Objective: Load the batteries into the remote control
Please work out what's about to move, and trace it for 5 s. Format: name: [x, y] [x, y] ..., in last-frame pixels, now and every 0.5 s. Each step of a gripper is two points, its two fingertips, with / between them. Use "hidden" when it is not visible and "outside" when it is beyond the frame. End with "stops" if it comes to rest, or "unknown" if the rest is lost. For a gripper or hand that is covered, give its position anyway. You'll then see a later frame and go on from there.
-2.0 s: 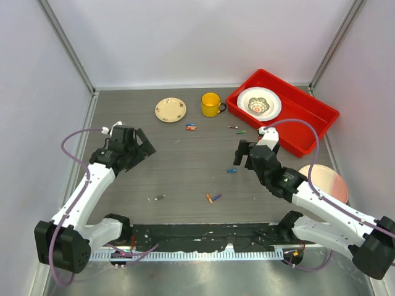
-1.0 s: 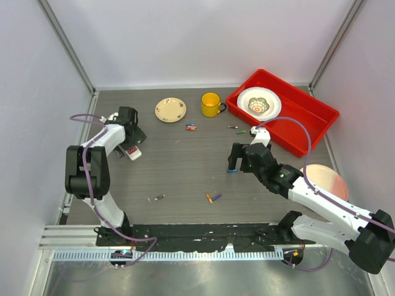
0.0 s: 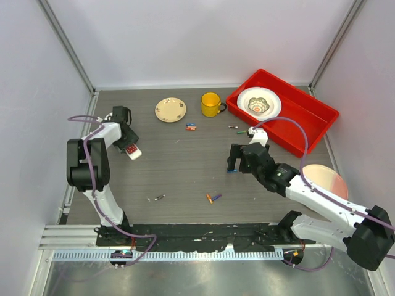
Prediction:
white remote control with red face: [128, 146] [148, 136] [177, 159] [191, 169] [201, 160] [206, 156] [209, 154] [210, 154] [210, 154] [211, 155] [214, 159]
robot's left gripper: [126, 150]/[133, 144] [144, 139]/[154, 134] [184, 165]/[195, 165] [185, 174]/[195, 171] [200, 160]/[204, 157] [207, 156]/[208, 154] [209, 153]/[209, 151] [210, 154]/[210, 152] [211, 154]/[211, 152] [204, 148]/[205, 144] [199, 149]/[212, 146]
robot's right gripper: [229, 160]/[250, 160] [230, 159]/[252, 159] [233, 155]/[254, 156] [228, 164]/[249, 165] [212, 166]/[226, 164] [211, 168]/[218, 167] [210, 168]/[212, 168] [208, 166]/[209, 167] [208, 169]/[208, 169] [210, 172]/[218, 168] [214, 174]/[226, 168]

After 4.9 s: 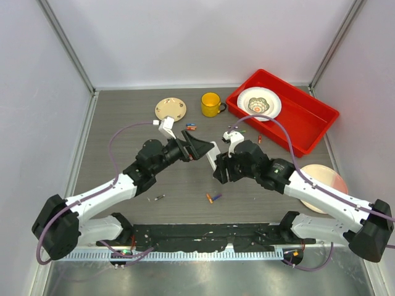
white remote control with red face: [214, 159] [211, 160] [212, 160] [212, 159] [205, 156] [196, 152] stops
white battery cover: [215, 161] hidden hidden hidden [204, 158] [198, 154] stops
robot's left gripper: [201, 145]/[212, 143] [202, 158]/[213, 156] [208, 156]/[216, 154] [215, 156]/[216, 156] [208, 154]/[210, 153] [195, 145]/[197, 145] stops
robot's right gripper: [215, 175]/[226, 169] [211, 176]/[223, 170] [211, 176]/[223, 170] [211, 176]/[223, 169] [209, 176]/[224, 168] [210, 170]/[224, 171] [203, 159]/[210, 163] [203, 158]/[209, 161] [204, 156]/[209, 159] [204, 156]/[208, 158] [206, 153]/[211, 157]

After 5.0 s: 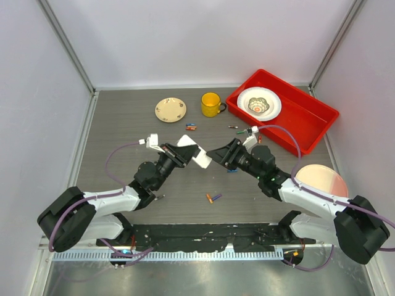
white remote control with red face: [194, 152] [194, 151] [193, 150] [193, 151] [193, 152] [187, 150] [175, 150] [169, 154] [169, 157] stops
white battery cover: [197, 154] [196, 153] [196, 152] [196, 153] [197, 155] [211, 161] [218, 159] [215, 154] [215, 157] [216, 160] [217, 161]
robot's left gripper: [195, 145]/[196, 144] [195, 144]/[196, 144] [194, 144]/[196, 144] [193, 145]/[195, 144] [192, 145]/[194, 145] [188, 144]/[190, 143] [172, 140]/[174, 139] [167, 148]/[168, 147] stops
robot's right gripper: [207, 154]/[211, 157] [206, 157]/[209, 160] [206, 158]/[208, 160] [207, 159]/[209, 160] [209, 161]/[209, 161] [214, 160]/[214, 160] [223, 155]/[223, 155] [217, 147]/[217, 147] [217, 152]/[217, 152] [219, 159]/[221, 162] [222, 146]/[228, 150]

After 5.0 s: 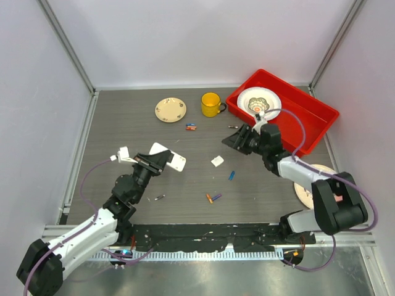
white remote control with red face: [168, 157] [177, 162] [185, 172] [187, 177] [186, 178] [186, 180] [185, 181] [185, 181] [187, 180] [199, 175] [211, 172]
blue battery: [232, 176] [232, 176] [232, 176] [232, 176] hidden hidden hidden [234, 176] [233, 175] [226, 168] [230, 180]
robot's left gripper: [167, 151]/[168, 150] [178, 155]/[179, 154] [188, 165]/[189, 166] [191, 171]/[192, 171] [190, 171]/[191, 171] [189, 173]/[190, 173] [188, 174]/[189, 175] [188, 174]/[189, 174] [189, 175]/[190, 175] [204, 168]/[205, 168] [218, 168]/[218, 167]
robot's right gripper: [222, 142]/[229, 145] [228, 152]/[241, 151] [237, 164]/[252, 164] [234, 174]/[244, 173] [231, 175]/[239, 175] [231, 175]/[237, 174] [231, 173]/[237, 173] [232, 172]/[237, 172] [232, 172]/[235, 172] [220, 159]/[222, 158] [222, 174]/[224, 171]

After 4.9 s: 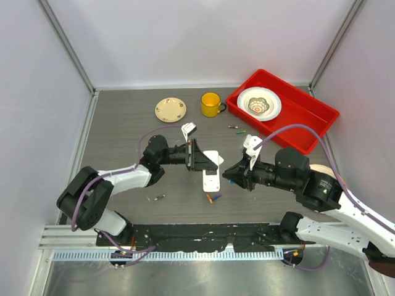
white remote control with red face: [211, 171] [210, 180] [209, 181] [211, 178] [211, 177] stops
robot's left gripper: [218, 167]/[218, 167] [215, 179]/[217, 179] [216, 179]/[217, 178] [218, 176]/[219, 175] [219, 174]/[219, 173] stops
robot's right gripper: [223, 174]/[224, 171] [204, 189]/[204, 186] [197, 189]/[198, 186] [200, 191]/[200, 188] [200, 191]/[201, 188] [203, 191]/[204, 188] [203, 191]/[204, 188] [203, 191]/[204, 187] [203, 191]/[205, 186] stops

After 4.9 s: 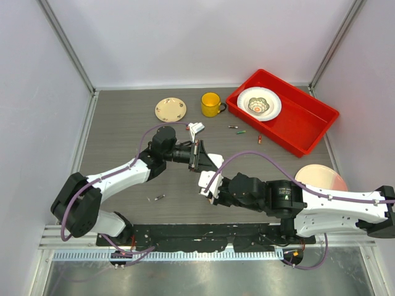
robot's right gripper: [206, 190]/[207, 186] [206, 191]/[207, 188] [207, 192]/[207, 189] [207, 193]/[207, 191] [205, 195]/[206, 192] [204, 197]/[205, 194] [205, 195]/[205, 192] [206, 193]/[207, 190] [207, 195]/[208, 188] [208, 195]/[210, 187] [209, 195]/[212, 185]

